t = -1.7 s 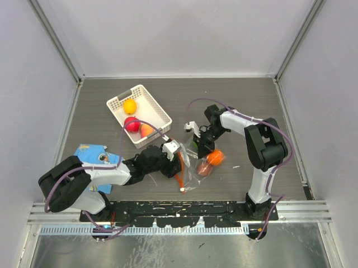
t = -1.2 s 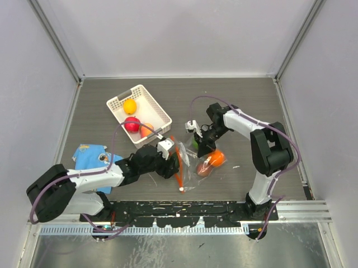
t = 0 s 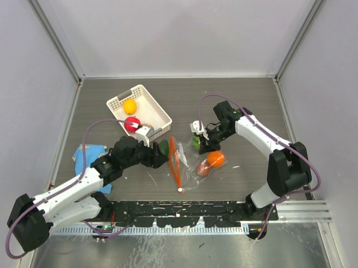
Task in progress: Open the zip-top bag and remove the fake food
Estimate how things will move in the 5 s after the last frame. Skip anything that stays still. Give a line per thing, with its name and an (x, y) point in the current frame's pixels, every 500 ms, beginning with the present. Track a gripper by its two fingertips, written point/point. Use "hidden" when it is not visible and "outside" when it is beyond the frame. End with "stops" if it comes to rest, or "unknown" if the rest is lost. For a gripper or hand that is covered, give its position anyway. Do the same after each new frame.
dark green avocado: (164, 149) (150, 130) (132, 117) (126, 113) (125, 113) (127, 110) stops
yellow lemon: (130, 106) (130, 106) (130, 106) (132, 105) (134, 104) (137, 102) stops
robot's left gripper: (158, 154)/(167, 158) (145, 137)/(155, 138) (125, 122)/(136, 120) (117, 116)/(128, 112) (111, 112)/(128, 108) (109, 113)/(127, 107) (126, 119)/(141, 116) (147, 136)/(156, 138) (164, 156)/(171, 163) (170, 166)/(175, 178) (170, 167)/(173, 176)
robot's right gripper: (199, 153)/(199, 153) (199, 153)/(199, 152) (199, 153)/(199, 152) (199, 153)/(199, 152) (199, 153)/(199, 153) (199, 153)/(199, 152) (200, 146)/(200, 145) (203, 138)/(204, 125) (203, 161)/(198, 140) (210, 170)/(204, 155) (211, 170)/(205, 160)

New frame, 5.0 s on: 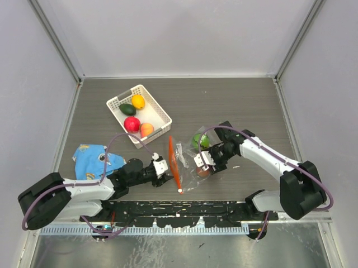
reddish-brown round fruit: (203, 170) (201, 170) (197, 171) (195, 173) (195, 174) (193, 176) (190, 176) (187, 176) (182, 175) stops
robot's left gripper: (170, 167)/(173, 176) (171, 164)/(175, 173) (175, 162)/(180, 173) (178, 162)/(183, 174) (179, 162)/(184, 176) (180, 165)/(185, 179) (182, 168)/(186, 182) (181, 166)/(187, 181) (181, 164)/(188, 180) stops
robot's right gripper: (211, 170)/(205, 160) (209, 170)/(205, 162) (203, 168)/(203, 167) (204, 172)/(201, 166) (206, 178)/(198, 164) (200, 177)/(194, 167) (197, 175)/(195, 170) (195, 173)/(195, 173) (191, 173)/(191, 172) stops

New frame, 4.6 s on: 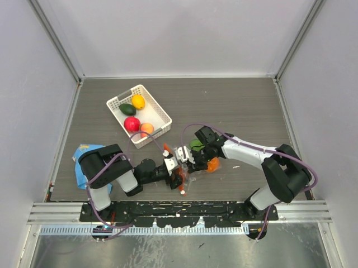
clear zip-top bag with orange zipper: (192, 163) (192, 162) (196, 155) (198, 150) stops
reddish-brown round fruit: (181, 174) (180, 173) (177, 168) (171, 166) (163, 161) (153, 148) (143, 130) (138, 121) hidden hidden hidden
bright green round fruit: (197, 146) (197, 145) (199, 138) (202, 135) stops
orange fruit: (211, 164) (211, 162) (215, 155) (217, 150) stops
robot's left gripper: (183, 165)/(188, 179) (182, 166)/(187, 178) (180, 163)/(186, 174) (174, 160)/(181, 170) (162, 159)/(172, 168) (150, 148)/(162, 153) (138, 133)/(150, 134) (133, 124)/(145, 123) (132, 118)/(145, 116) (132, 114)/(145, 113) (128, 115)/(147, 113)
robot's right gripper: (189, 172)/(188, 172) (190, 170)/(190, 170) (196, 163)/(196, 163) (200, 158)/(200, 157) stops

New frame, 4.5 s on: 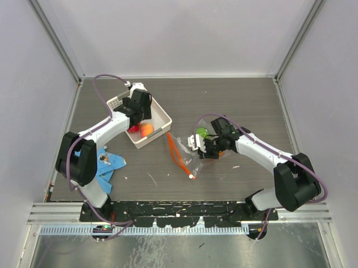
clear zip-top bag with orange zipper: (198, 150) (198, 150) (198, 150) (198, 150) (197, 154) (195, 157) (195, 158) (195, 158) (197, 156) stops
bright green round fruit: (203, 135) (203, 135) (203, 135) (203, 135) (201, 139) (198, 142) (197, 142) (197, 142) (196, 143) (196, 145) (195, 147)
orange fruit: (216, 150) (216, 150) (216, 150) (216, 151) (215, 154) (213, 156) (213, 156) (213, 155) (215, 153) stops
robot's left gripper: (131, 115)/(145, 113) (128, 115)/(147, 113) (127, 115)/(147, 113) (139, 120)/(156, 120) (152, 133)/(163, 133) (153, 145)/(160, 145) (159, 157)/(164, 157) (162, 168)/(167, 171) (164, 166)/(169, 171) (163, 157)/(169, 165) (172, 159)/(177, 166)
robot's right gripper: (200, 157)/(200, 157) (200, 157)/(200, 157) (200, 158)/(200, 157) (200, 158)/(200, 158) (200, 162)/(199, 158) (202, 161)/(200, 154) (207, 150)/(205, 137) (207, 146)/(199, 134) (205, 143)/(200, 136) (204, 145)/(202, 142) (202, 145)/(202, 144)

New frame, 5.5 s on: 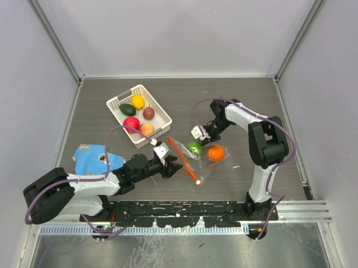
clear zip-top bag with orange zipper: (198, 157) (199, 160) (199, 160) (199, 161) (198, 162) (196, 163) (195, 164) stops
bright green round fruit: (194, 149) (193, 152) (191, 154) (188, 155) (188, 155) (187, 156) (186, 156) (184, 157) (183, 159) stops
orange fruit: (216, 153) (215, 157) (213, 158) (210, 159) (210, 162) (209, 164) stops
robot's left gripper: (178, 158)/(183, 165) (184, 157)/(190, 165) (182, 151)/(194, 164) (185, 147)/(198, 160) (180, 151)/(192, 165) (177, 154)/(188, 167) (177, 158)/(185, 168) (177, 157)/(187, 168) (179, 155)/(191, 168) (184, 150)/(195, 164) (179, 153)/(191, 167)
robot's right gripper: (202, 145)/(202, 145) (201, 149)/(201, 148) (201, 152)/(200, 151) (197, 154)/(196, 152) (202, 151)/(198, 145) (197, 153)/(192, 143) (194, 153)/(192, 149) (192, 156)/(192, 156) (191, 156)/(191, 156) (189, 156)/(189, 156) (191, 154)/(191, 154)

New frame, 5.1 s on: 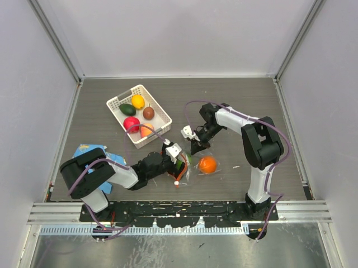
bright green round fruit: (183, 161) (183, 161) (179, 162) (172, 162) (164, 162) (154, 160) (145, 142) (140, 125) (140, 117) (142, 113) hidden
orange fruit: (208, 165) (208, 164) (210, 164) (212, 160) stops
robot's left gripper: (179, 154)/(190, 168) (181, 153)/(192, 165) (177, 154)/(187, 167) (172, 156)/(183, 167) (159, 159)/(172, 168) (148, 158)/(162, 165) (137, 141)/(153, 145) (134, 130)/(150, 130) (132, 119)/(149, 117) (130, 113)/(149, 110) (126, 113)/(145, 110)
robot's right gripper: (191, 154)/(191, 154) (191, 155)/(191, 155) (194, 150)/(194, 150) (198, 144)/(198, 144) (198, 144)/(198, 144) (198, 145)/(197, 144) stops

